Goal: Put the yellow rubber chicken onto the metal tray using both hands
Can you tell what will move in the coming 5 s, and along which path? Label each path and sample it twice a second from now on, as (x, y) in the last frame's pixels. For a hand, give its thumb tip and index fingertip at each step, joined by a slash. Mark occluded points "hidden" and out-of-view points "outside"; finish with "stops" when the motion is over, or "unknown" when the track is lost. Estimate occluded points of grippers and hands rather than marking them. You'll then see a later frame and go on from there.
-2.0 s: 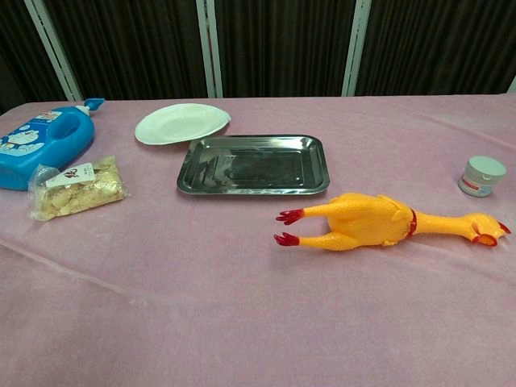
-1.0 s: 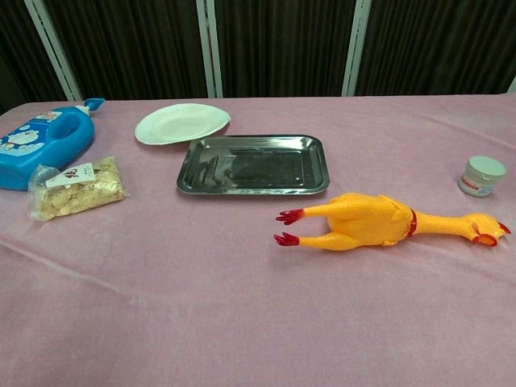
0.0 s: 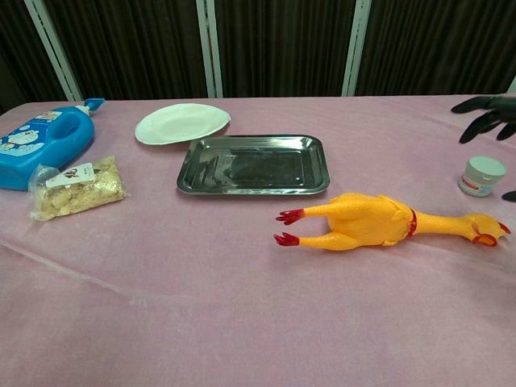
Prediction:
yellow rubber chicken: (387, 223) (387, 223) (388, 224) (393, 225) (392, 217) (352, 194) (317, 171) (303, 159) (302, 156) (309, 148) (311, 148)
left robot hand: outside outside outside outside outside (51, 156)/(94, 63) (131, 176)/(172, 83) (212, 184)/(245, 96) (244, 164)/(264, 117) (255, 148)/(270, 107) (245, 168)/(270, 73)
right robot hand: (503, 197)/(452, 110) (468, 248)/(422, 193) (450, 248)/(420, 214) (433, 240)/(429, 219) (443, 230)/(439, 206) (403, 206)/(398, 179) (368, 182)/(364, 154) (354, 170)/(351, 143) (351, 168)/(348, 140) (356, 168)/(353, 138) (359, 163)/(358, 134)

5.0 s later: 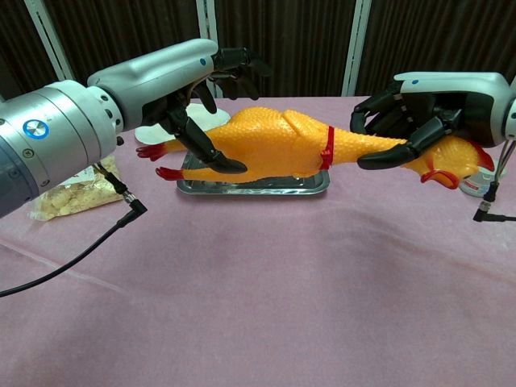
yellow rubber chicken: (311, 148) (306, 146) (307, 148) (304, 146) (308, 146) (307, 147) (309, 144) (316, 149) (324, 149) (314, 133) (285, 124)
left robot hand: (245, 168)/(270, 73) (247, 168)/(267, 92) (255, 157)/(265, 108) (252, 156)/(260, 107) (251, 162)/(263, 70) (257, 162)/(268, 97) (259, 143)/(265, 91) (261, 139)/(257, 57) (250, 123)/(242, 27) (175, 106)/(172, 6) (72, 93)/(63, 0)
right robot hand: (359, 163)/(358, 134) (355, 161)/(353, 133) (354, 165)/(352, 135) (353, 162)/(352, 134) (355, 161)/(354, 133) (354, 163)/(353, 135) (355, 168)/(354, 139) (363, 168)/(362, 138) (372, 166)/(371, 136) (357, 149)/(360, 122) (319, 136)/(326, 115)

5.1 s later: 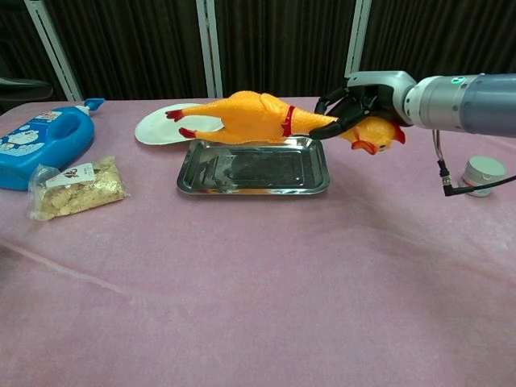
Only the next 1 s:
yellow rubber chicken: (279, 123) (277, 141) (276, 158)
left robot hand: (51, 91)/(40, 0) (26, 106)/(18, 17) (21, 110)/(8, 25)
right robot hand: (310, 134)/(318, 114) (303, 149)/(311, 131) (302, 160)/(302, 125)

